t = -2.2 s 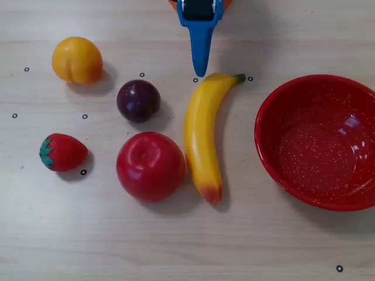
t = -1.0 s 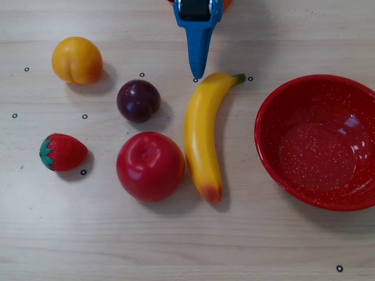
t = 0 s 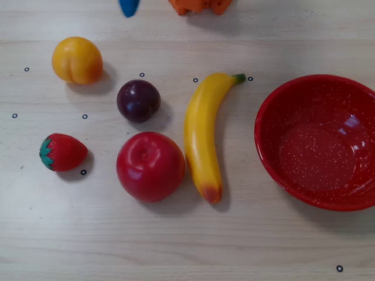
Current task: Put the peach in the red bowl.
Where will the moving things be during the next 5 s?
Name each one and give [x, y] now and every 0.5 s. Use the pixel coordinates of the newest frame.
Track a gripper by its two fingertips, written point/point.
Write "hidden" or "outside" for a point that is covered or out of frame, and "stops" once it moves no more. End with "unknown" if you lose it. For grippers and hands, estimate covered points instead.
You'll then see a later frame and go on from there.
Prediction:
blue robot gripper: [128, 16]/[131, 15] [87, 36]/[91, 33] [68, 55]/[76, 31] [64, 67]/[73, 22] [78, 74]/[83, 29] [78, 85]/[82, 40] [79, 91]/[82, 44] [78, 93]/[82, 44] [76, 94]/[81, 44] [77, 93]/[81, 44] [79, 93]/[81, 44]

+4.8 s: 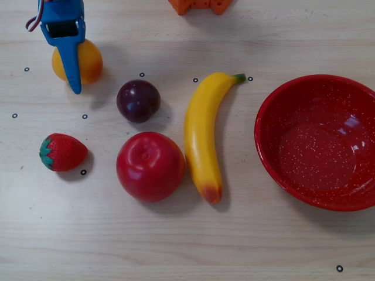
yellow-orange peach: [77, 60] [78, 59] [78, 60] [78, 60] [78, 56] [74, 29] [76, 9] [187, 55] [297, 101] [330, 123] [333, 135]
blue robot gripper: [78, 93]/[81, 44] [80, 93]/[82, 44] [78, 92]/[81, 44] [77, 90]/[80, 43] [77, 87]/[80, 40] [72, 60]/[77, 17] [70, 41]/[79, 6] [190, 91]/[178, 48] [309, 141]/[278, 90] [340, 153]/[303, 102] [340, 151]/[303, 103]

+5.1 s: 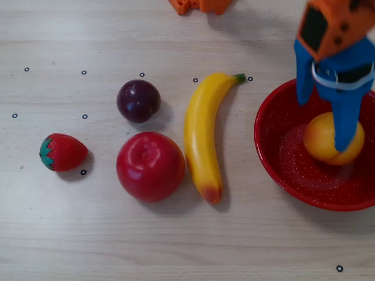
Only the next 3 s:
yellow-orange peach: [334, 138] [319, 144] [322, 140] stops
blue robot gripper: [340, 150]/[302, 104] [262, 71]/[260, 64] [213, 41]/[213, 38] [198, 49]/[198, 47] [196, 63]/[198, 61] [197, 71]/[200, 70] [197, 76]/[201, 75]

